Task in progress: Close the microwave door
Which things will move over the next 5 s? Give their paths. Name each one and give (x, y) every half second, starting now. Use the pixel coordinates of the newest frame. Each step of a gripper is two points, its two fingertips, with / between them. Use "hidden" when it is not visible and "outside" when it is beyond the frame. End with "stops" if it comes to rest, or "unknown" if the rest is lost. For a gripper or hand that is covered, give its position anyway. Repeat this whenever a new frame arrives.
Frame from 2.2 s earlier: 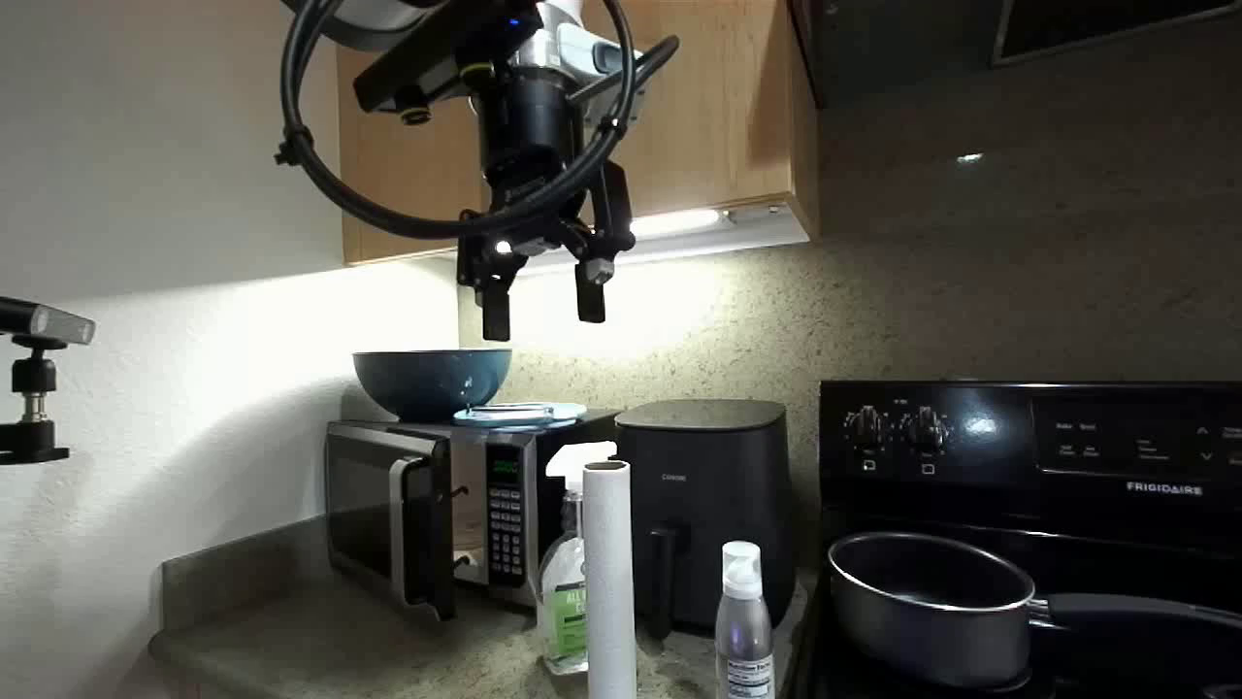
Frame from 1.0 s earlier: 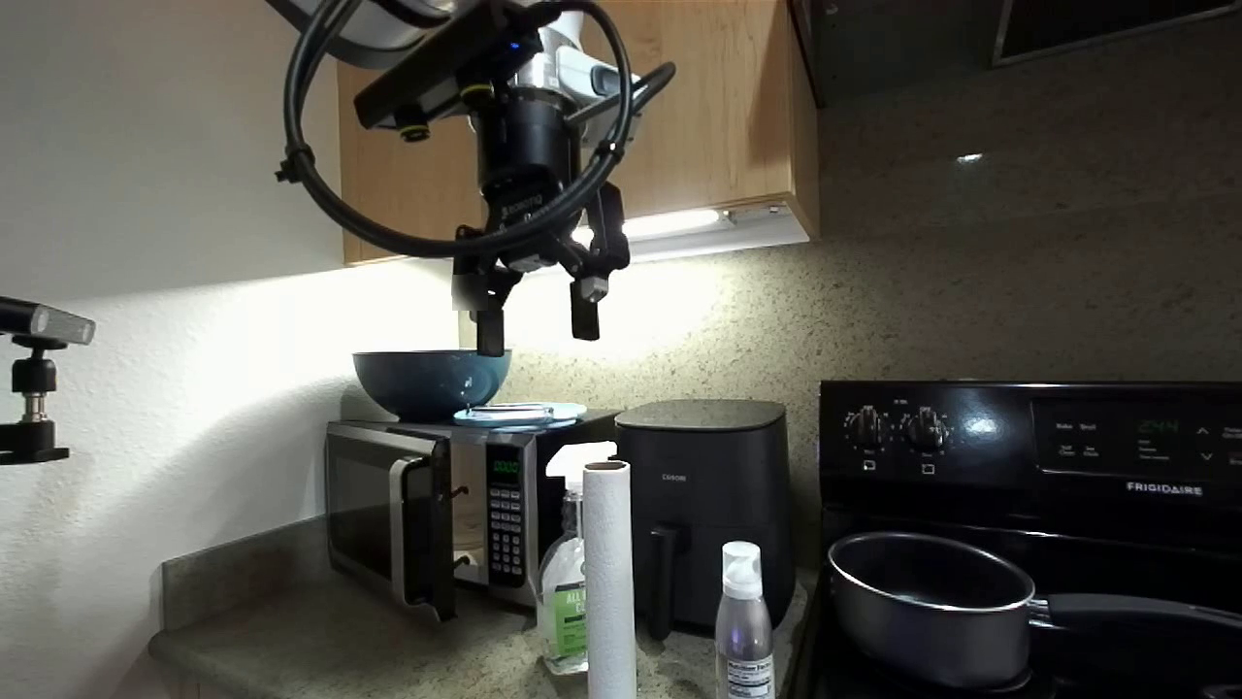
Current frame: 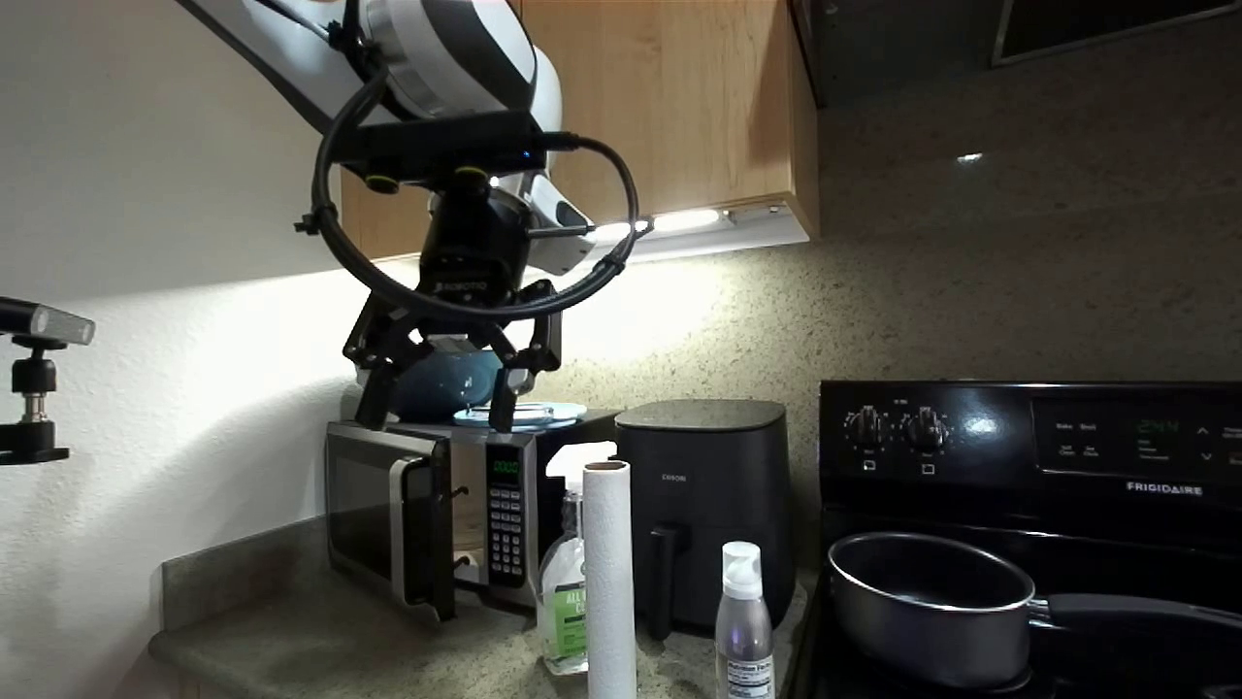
gripper: (495, 428)/(375, 428) (474, 451)/(356, 439) (430, 514)/(319, 487) (427, 518)/(316, 490) (357, 551)/(251, 513) (334, 572)/(233, 530) (350, 526)/(264, 504) (355, 516)/(273, 497) (375, 501)/(297, 489) (383, 518)/(306, 507) (393, 503)/(319, 498)

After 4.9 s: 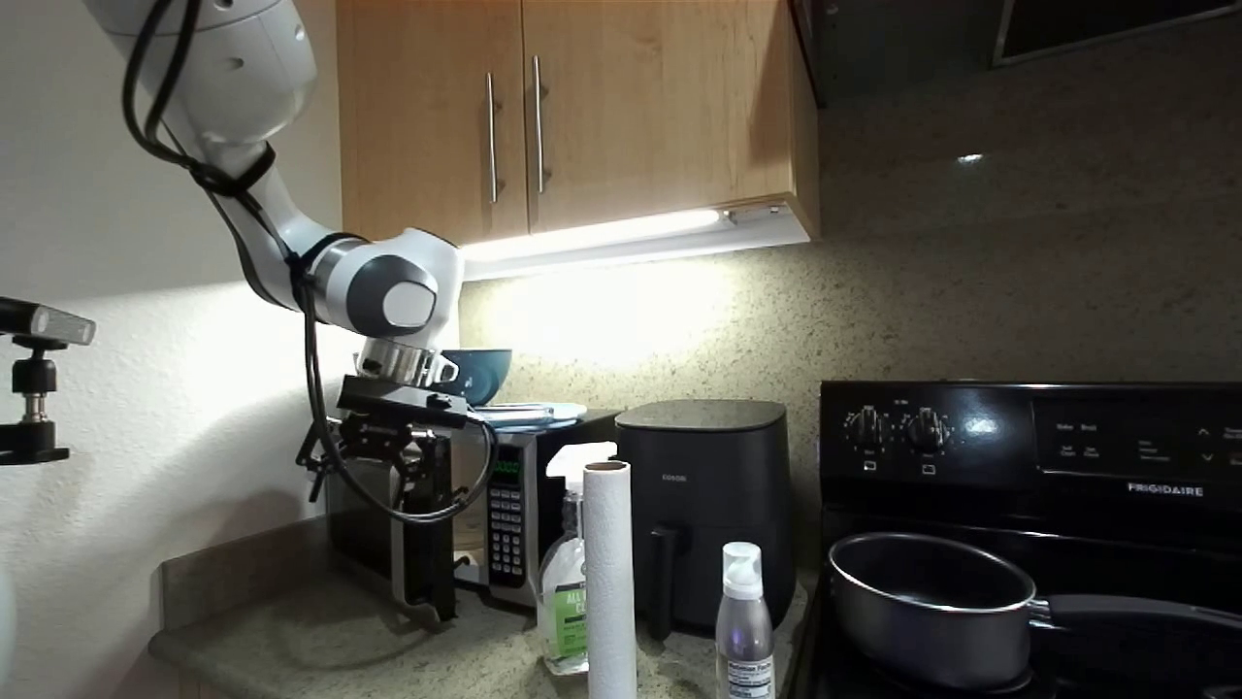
gripper: (391, 507)/(316, 501) (400, 487)/(329, 482) (412, 475)/(344, 471) (444, 454)/(380, 460) (450, 452)/(387, 459) (454, 444)/(392, 452) (452, 453)/(389, 459) (423, 476)/(355, 475) (418, 498)/(350, 494) (433, 506)/(365, 503) (455, 517)/(390, 514)

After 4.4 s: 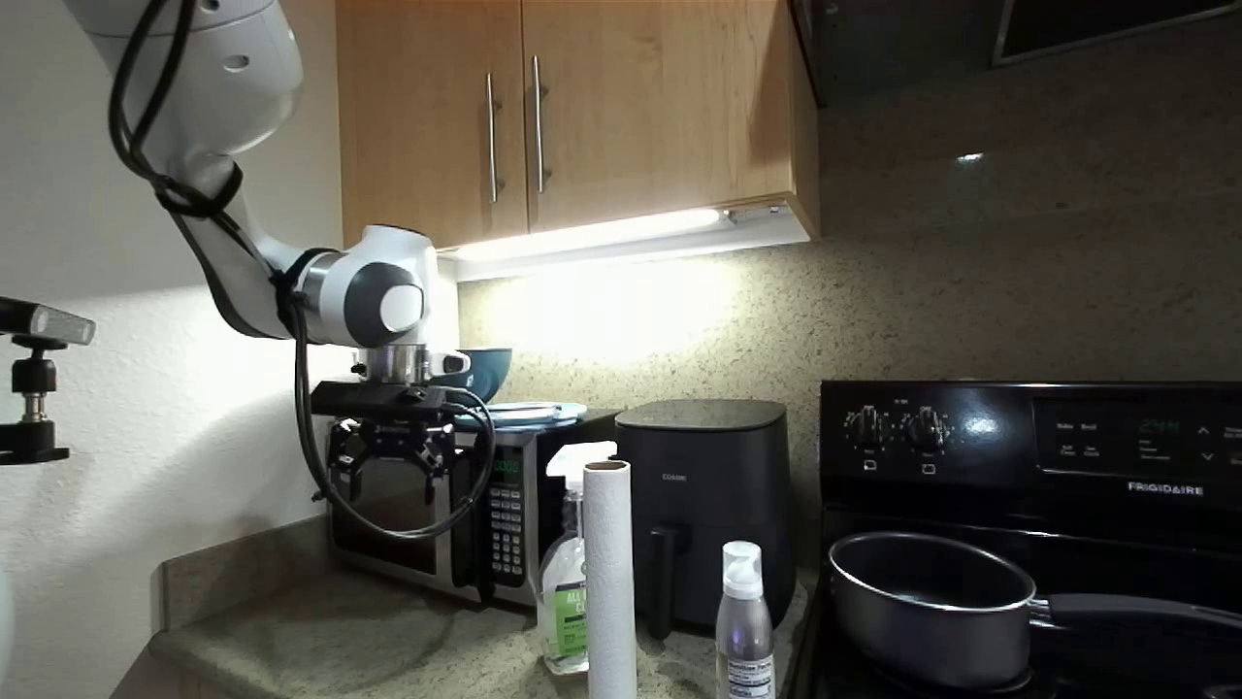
gripper: (427, 502)/(358, 499) (454, 517)/(389, 514) (452, 508)/(388, 505) (454, 497)/(391, 495) (459, 482)/(400, 475) (464, 477)/(406, 467) stops

